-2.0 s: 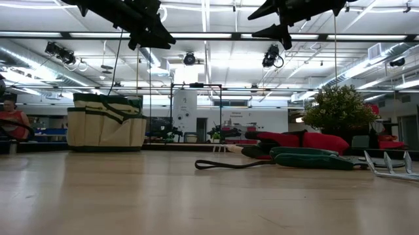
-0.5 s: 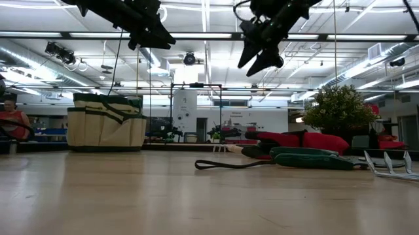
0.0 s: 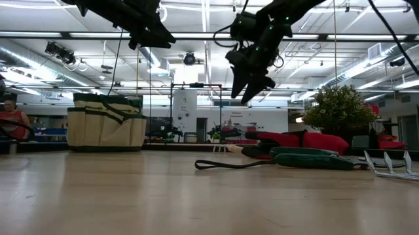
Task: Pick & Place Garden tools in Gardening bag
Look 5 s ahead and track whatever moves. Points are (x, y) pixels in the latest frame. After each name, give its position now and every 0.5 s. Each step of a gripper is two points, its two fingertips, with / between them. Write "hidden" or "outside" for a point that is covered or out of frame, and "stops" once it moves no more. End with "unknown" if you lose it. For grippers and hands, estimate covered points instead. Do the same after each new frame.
small wooden-handled hand rake: (230, 148) (230, 148) (230, 148) (230, 148) (229, 148) (229, 144) (232, 127) (232, 82) (233, 56) (232, 47) (230, 40)
robot's left gripper: (171, 47)/(175, 42) (171, 47)/(175, 42) (171, 47)/(175, 42) (171, 47)/(175, 42) (171, 47)/(175, 42) (171, 47)/(175, 42) (171, 47)/(175, 42) (171, 47)/(175, 42) (174, 41)/(178, 36) (181, 24)/(184, 20) (186, 10)/(186, 11)
robot's right gripper: (233, 97)/(242, 102) (233, 126)/(243, 128) (231, 144)/(241, 145) (230, 151)/(240, 150) (232, 151)/(237, 150) (233, 150)/(236, 150) (229, 131)/(232, 132) (229, 81)/(232, 83) (234, 53)/(236, 56) (231, 45)/(233, 49) (227, 33)/(229, 38)

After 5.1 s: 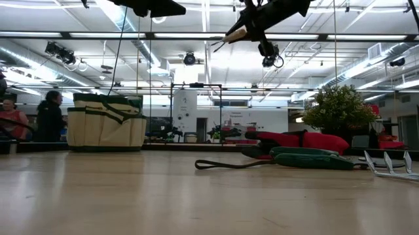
small wooden-handled hand rake: (229, 39) (225, 35) (221, 26) (220, 20) (220, 17) (220, 16) (220, 14) (220, 10) stops
robot's left gripper: (185, 10)/(186, 12) (185, 10)/(186, 12) (187, 4)/(186, 12) (193, 6)/(191, 18) outside/(206, 13) outside/(216, 10) outside/(224, 5) outside/(223, 10) outside/(227, 12) outside/(231, 11) outside/(231, 11)
robot's right gripper: (226, 35)/(229, 40) (223, 33)/(225, 38) (219, 21)/(220, 26) (218, 16)/(220, 22) (219, 13)/(220, 18) (218, 13)/(220, 18) (216, 11)/(217, 16) stops

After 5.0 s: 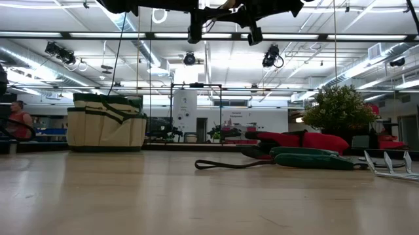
small wooden-handled hand rake: (221, 10) (221, 10) (221, 9) (221, 9) (221, 10) (207, 9) (192, 7) (174, 6) (151, 15) (137, 36) (126, 52)
robot's left gripper: outside/(231, 11) (231, 0)/(231, 9) (231, 2)/(231, 9) (231, 1)/(231, 8) outside/(232, 4) outside outside outside outside (152, 14)/(154, 14) (146, 30)/(148, 29)
robot's right gripper: (216, 10)/(217, 16) (216, 11)/(217, 16) (216, 10)/(217, 17) (215, 5)/(219, 20) (223, 11)/(226, 26) (225, 8)/(228, 24) stops

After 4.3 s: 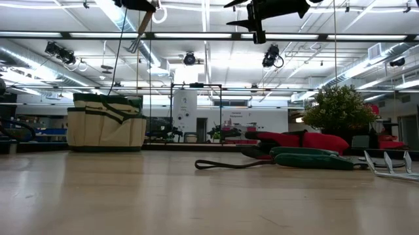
small wooden-handled hand rake: (140, 31) (130, 47) (120, 62) (110, 76) (105, 86) (100, 95) hidden hidden hidden hidden hidden
robot's left gripper: (154, 10)/(155, 11) (149, 22)/(151, 21) (138, 43)/(141, 42) (126, 65)/(129, 64) (116, 81)/(120, 82) (113, 81)/(118, 82) (114, 91)/(119, 92) (113, 93)/(118, 94) (111, 93)/(121, 94) (132, 83)/(138, 82) (150, 56)/(154, 54)
robot's right gripper: (224, 6)/(227, 22) (225, 5)/(227, 21) (225, 5)/(227, 21) (225, 5)/(227, 21) (225, 7)/(227, 23) (225, 7)/(227, 23) (225, 7)/(227, 23) (225, 7)/(227, 23) (225, 7)/(227, 23) (226, 6)/(228, 22) outside/(237, 15)

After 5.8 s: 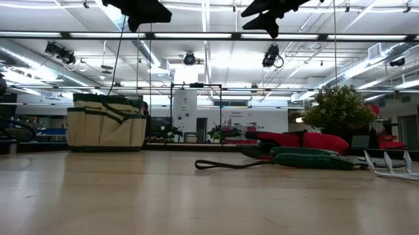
robot's right gripper: (241, 15)/(243, 27) (244, 7)/(243, 21) (265, 14)/(261, 26) (292, 10)/(287, 25) outside/(308, 7) outside/(343, 10) outside/(406, 4) outside outside outside outside

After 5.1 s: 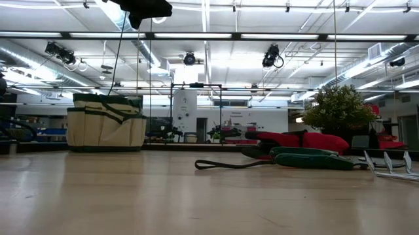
small wooden-handled trowel: hidden hidden hidden hidden hidden hidden hidden (392, 28) (336, 26) (279, 17) (240, 7)
robot's left gripper: (171, 14)/(172, 9) (171, 14)/(172, 9) (171, 15)/(172, 10) (171, 15)/(172, 10) (171, 15)/(172, 10) (171, 15)/(172, 10) (171, 15)/(172, 10) (171, 15)/(172, 10) (173, 10)/(173, 5) (173, 10)/(173, 5) outside
robot's right gripper: outside outside outside outside outside outside outside outside/(408, 51) (326, 26)/(319, 30) (259, 7)/(258, 11) outside

